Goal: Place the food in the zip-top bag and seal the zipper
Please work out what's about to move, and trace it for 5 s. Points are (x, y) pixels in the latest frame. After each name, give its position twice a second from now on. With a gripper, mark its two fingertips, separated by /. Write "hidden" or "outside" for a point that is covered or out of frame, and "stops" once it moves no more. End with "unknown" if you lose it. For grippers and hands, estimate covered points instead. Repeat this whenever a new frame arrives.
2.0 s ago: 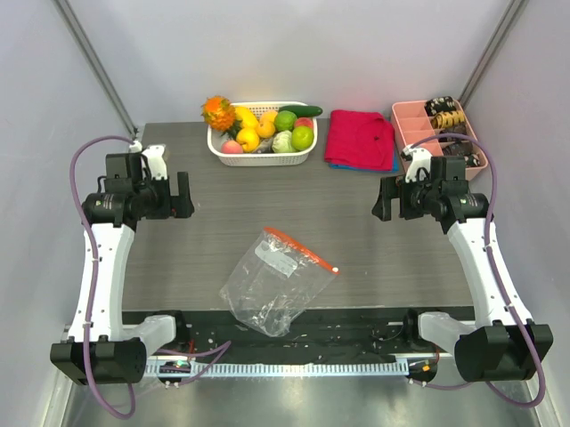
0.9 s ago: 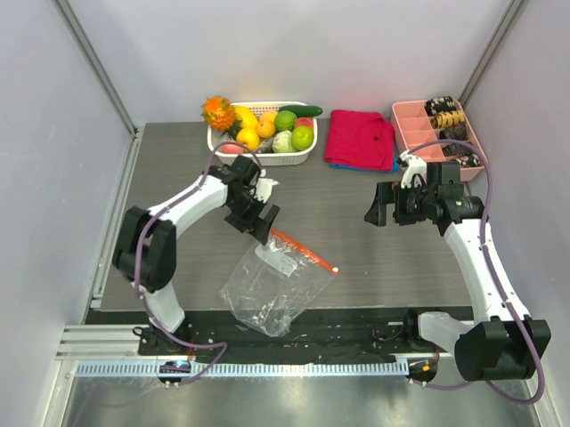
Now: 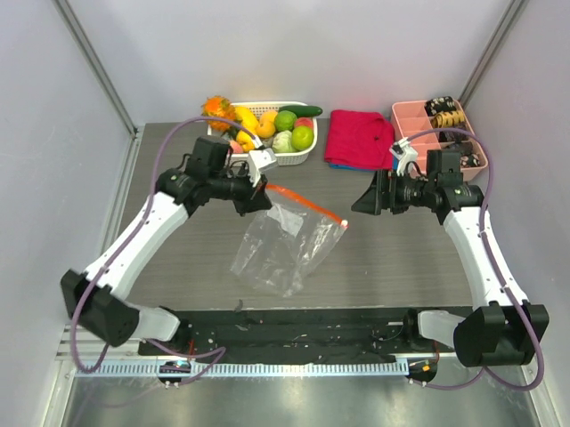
clear zip-top bag with orange zipper: (286, 239) (295, 248) (299, 252) (299, 252) (311, 237) (364, 204) (355, 214) (348, 211) (346, 211) (342, 212) (349, 212)
left gripper: (271, 206)/(269, 206) (283, 215)/(283, 216) (289, 219)/(289, 221) (289, 219)/(289, 221) (283, 219)/(267, 226) (304, 189)/(285, 195) (318, 198)/(300, 197) (323, 198)/(304, 198) (313, 194)/(300, 197) (307, 197)/(303, 198) (291, 180)/(275, 181)
right gripper: (352, 209)/(374, 208) (344, 218)/(365, 216) (335, 237)/(356, 233) (328, 242)/(345, 239) (342, 224)/(345, 225) (371, 206)/(372, 207) (350, 200)/(352, 201) (338, 197)/(339, 198) (336, 197)/(337, 198) (335, 197)/(337, 198) (341, 197)/(343, 198)

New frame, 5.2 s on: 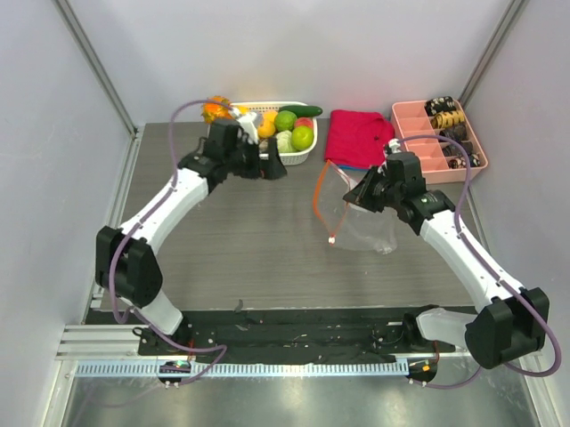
clear zip-top bag with orange zipper: (352, 213) (350, 210) (352, 210) (352, 210) (351, 210) (350, 209) (348, 208) (325, 196) (328, 197) (327, 201) (343, 208)
orange toy pineapple: (222, 117) (222, 117) (222, 116) (224, 113) (227, 111) (232, 112) (237, 112) (259, 112) (279, 145) (284, 169) (298, 196)
left gripper: (287, 174)/(266, 176) (216, 114)/(200, 120) (225, 124)/(209, 128) (228, 115)/(214, 120) (229, 113)/(217, 119) (230, 112)/(219, 120) (232, 110)/(221, 120) (250, 110)/(237, 123) (272, 139)/(257, 150) (279, 164)/(264, 171) (295, 197)/(281, 199)
right gripper: (343, 197)/(345, 198) (341, 196)/(343, 197) (340, 197)/(341, 198) (338, 197)/(340, 198) (338, 197)/(340, 198) (337, 196)/(338, 197) (335, 194)/(337, 195) (323, 182)/(325, 183) stops

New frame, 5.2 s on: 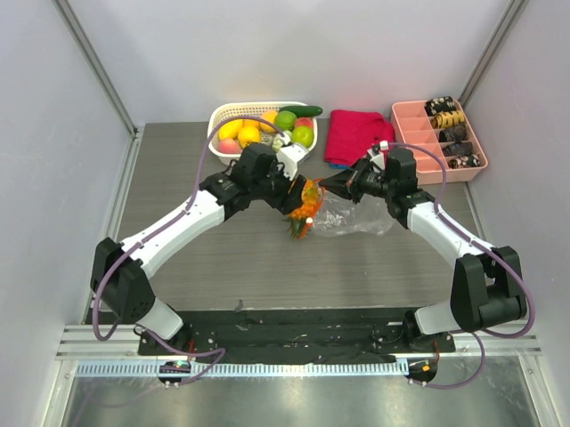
clear zip-top bag with orange zipper: (349, 211) (357, 219) (366, 224) (372, 220) (375, 214) (382, 217) (387, 227) (387, 228) (386, 229) (381, 229) (377, 229)
orange toy pineapple: (304, 206) (313, 217) (319, 224) (332, 225) (338, 223) (337, 223) (342, 223) (347, 225) (349, 226) (345, 226) (337, 231)
left gripper: (301, 209)/(288, 210) (313, 218)/(296, 227) (321, 222)/(301, 236) (328, 224)/(308, 236) (330, 220)/(312, 232) (314, 227)/(297, 231) (329, 224)/(310, 233) (336, 226)/(318, 236) (339, 228)/(322, 239) (331, 231)/(316, 242) (323, 235)/(309, 246)
right gripper: (319, 183)/(321, 184) (324, 197)/(326, 198) (333, 205)/(335, 206) (340, 200)/(342, 201) (341, 199)/(342, 200) (346, 203)/(348, 204) (350, 210)/(352, 211) (351, 213)/(352, 214) (350, 214)/(351, 215) (344, 210)/(346, 211) (340, 208)/(342, 209)

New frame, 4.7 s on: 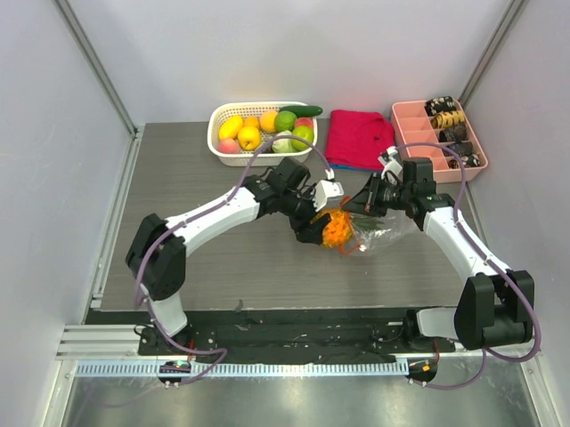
clear zip-top bag with orange zipper: (378, 228) (376, 229) (353, 195) (351, 199) (336, 202) (326, 222) (327, 224) (331, 223) (345, 222) stops
orange toy pineapple: (344, 227) (333, 233) (322, 210) (321, 207) (318, 205) (321, 232) (323, 233) (326, 233) (340, 228) stops
left gripper: (327, 233)/(314, 243) (321, 237)/(306, 247) (312, 226)/(298, 223) (317, 215)/(299, 219) (317, 208)/(300, 212) (305, 223)/(286, 223) (296, 222)/(277, 222) (297, 220)/(276, 221) (301, 141)/(282, 141) (303, 151)/(286, 149) (314, 149)/(296, 148)
right gripper: (342, 207)/(344, 208) (339, 209)/(341, 210) (331, 214)/(332, 215) (324, 216)/(325, 217) (315, 212)/(317, 213) (319, 196)/(320, 197) (318, 202)/(320, 203) (326, 205)/(328, 205) (346, 204)/(347, 205) stops

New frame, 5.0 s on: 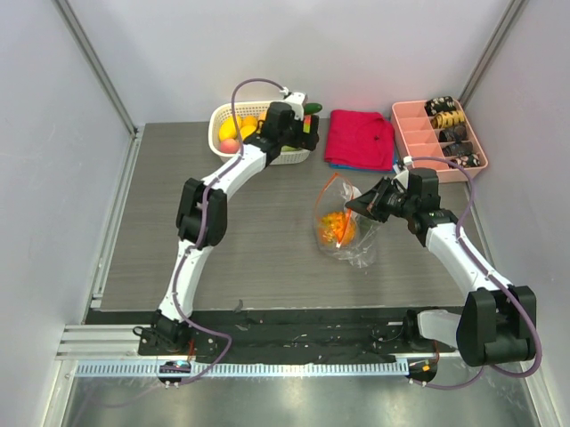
clear zip-top bag with orange zipper: (345, 222) (345, 222) (345, 222) (346, 222) (345, 224) (345, 224) (346, 224) (346, 224) (341, 220) (330, 221) (321, 224)
orange toy pineapple: (340, 228) (340, 228) (340, 228) (341, 228) (342, 229) (343, 230) (344, 231) (344, 231) (341, 231) (324, 236) (310, 238)
green pear: (300, 137) (299, 137) (293, 135) (313, 175) (328, 196) (333, 205) (332, 204) (332, 204) (331, 205) (331, 210) (331, 214)
left gripper: (314, 149)/(297, 148) (313, 149)/(295, 147) (303, 149)/(290, 148) (320, 178)/(303, 182) (340, 193)/(320, 196) (324, 197)/(305, 199) (308, 211)/(292, 208) (316, 208)/(300, 207) (313, 211)/(310, 211) (307, 210)/(305, 210) (299, 209)/(296, 209)
right gripper: (345, 205)/(346, 206) (345, 206)/(346, 206) (346, 206)/(347, 206) (348, 206)/(350, 207) (348, 208)/(350, 208) (348, 208)/(350, 209) (348, 208)/(350, 209) (348, 208)/(350, 209) (348, 207)/(350, 208) (351, 207)/(353, 208) (350, 216)/(352, 217)

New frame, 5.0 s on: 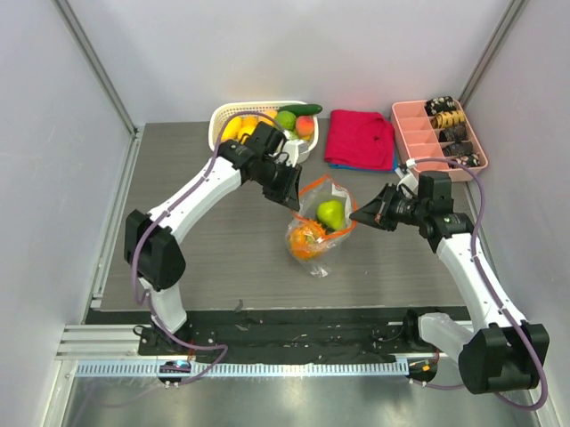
pink peach: hidden hidden hidden (231, 148) (233, 145) (232, 131) (291, 144) (328, 199) (330, 212) (327, 215) (326, 216)
left gripper: (299, 211)/(297, 211) (280, 171)/(261, 167) (259, 159)/(241, 156) (245, 153)/(229, 149) (246, 151)/(234, 146) (243, 130)/(229, 128) (305, 136)/(289, 145) (344, 193)/(327, 194) (326, 170)/(308, 170) (299, 134)/(281, 135) (269, 136)/(252, 136)

